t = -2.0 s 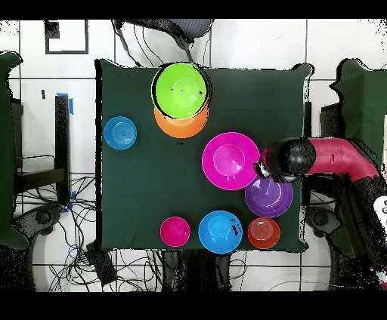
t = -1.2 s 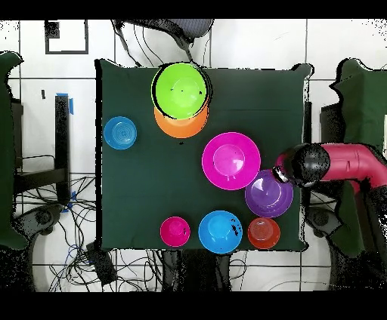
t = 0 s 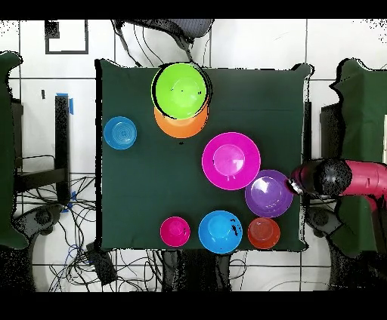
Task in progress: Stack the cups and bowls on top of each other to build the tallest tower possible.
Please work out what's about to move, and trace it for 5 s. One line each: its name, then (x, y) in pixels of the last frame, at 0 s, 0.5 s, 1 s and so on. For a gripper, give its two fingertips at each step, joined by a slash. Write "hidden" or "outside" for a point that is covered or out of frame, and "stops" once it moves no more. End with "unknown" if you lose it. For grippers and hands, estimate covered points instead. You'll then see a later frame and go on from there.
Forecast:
gripper: (288, 184)/(297, 177) (281, 174)/(290, 167) (281, 167)/(291, 161) (274, 165)/(284, 158) (273, 166)/(282, 159) (272, 172)/(281, 165) (269, 174)/(278, 167) (269, 175)/(277, 168) (270, 178)/(279, 171) (275, 175)/(276, 175) (276, 175)/(276, 175)

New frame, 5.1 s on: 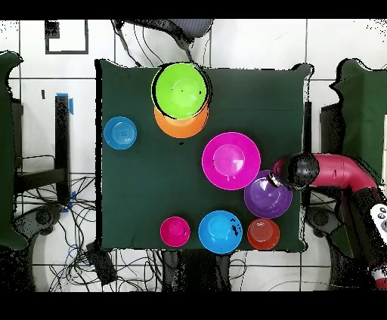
purple bowl: (268, 194) (271, 189) (280, 180) (283, 173) (284, 166) (281, 160) (272, 148) (255, 136) (236, 124) (219, 107) (210, 89)
gripper: (276, 175)/(276, 175) (284, 173)/(284, 173) (300, 169)/(300, 169) (307, 163)/(307, 163) (311, 156)/(311, 156) (310, 149)/(310, 149) (302, 134)/(302, 134) (279, 120)/(279, 120) (260, 107)/(260, 107) (249, 92)/(249, 92) (241, 76)/(241, 76)

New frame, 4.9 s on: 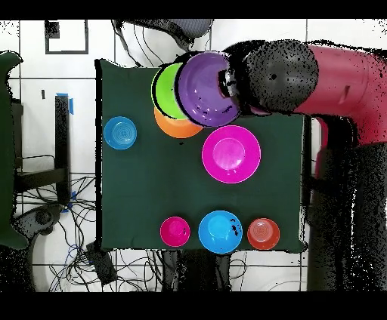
purple bowl: (210, 89) (203, 82) (196, 75) (188, 77) (183, 75) (182, 73) (184, 76) (185, 83) (181, 83) (182, 82) (183, 80)
gripper: (241, 76)/(241, 76) (231, 66)/(231, 66) (223, 66)/(223, 66) (214, 68)/(214, 68) (211, 65)/(211, 65) (210, 65)/(210, 65) (213, 70)/(213, 70) (212, 78)/(212, 78) (208, 76)/(208, 76) (208, 74)/(208, 74) (211, 74)/(211, 74)

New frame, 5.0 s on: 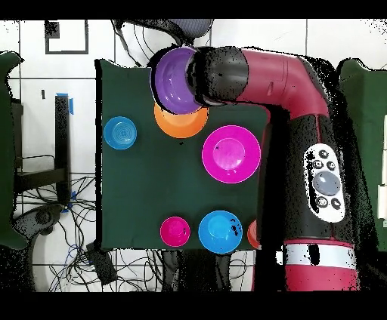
purple bowl: (183, 80) (183, 80) (180, 77) (175, 72) (180, 73) (189, 75) (191, 77) (185, 79) (184, 79) (183, 78) (178, 75)
gripper: (210, 74)/(210, 74) (210, 74)/(210, 74) (208, 76)/(208, 76) (201, 75)/(201, 75) (206, 79)/(206, 79) (215, 83)/(215, 83) (218, 84)/(218, 84) (211, 85)/(211, 85) (209, 84)/(209, 84) (209, 84)/(209, 84) (205, 83)/(205, 83)

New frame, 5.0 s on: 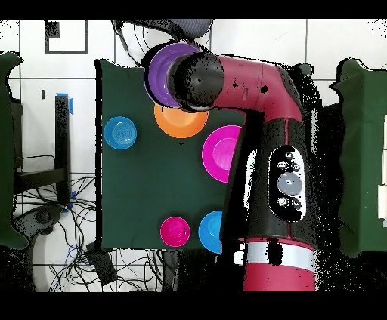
gripper: (204, 82)/(204, 82) (203, 79)/(203, 79) (204, 80)/(204, 80) (204, 80)/(204, 80) (204, 80)/(204, 80) (204, 82)/(204, 82) (204, 86)/(204, 86) (204, 89)/(204, 89) stops

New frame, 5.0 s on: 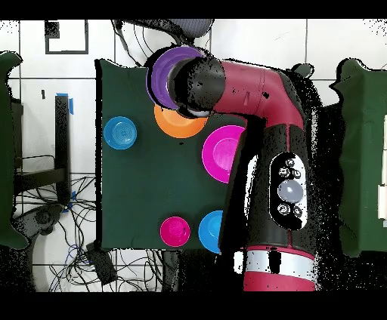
purple bowl: (180, 78) (181, 78) (181, 78) (181, 78) (181, 78) (181, 78) (182, 78) (185, 80) (188, 81) (190, 83) (191, 83)
gripper: (205, 90)/(205, 90) (206, 92)/(206, 92) (206, 92)/(206, 92) (206, 92)/(206, 92) (206, 92)/(206, 92) (198, 93)/(212, 96) (197, 99)/(211, 102) (197, 101)/(211, 104) (197, 104)/(211, 106) (199, 106)/(213, 109) (204, 104)/(218, 107)

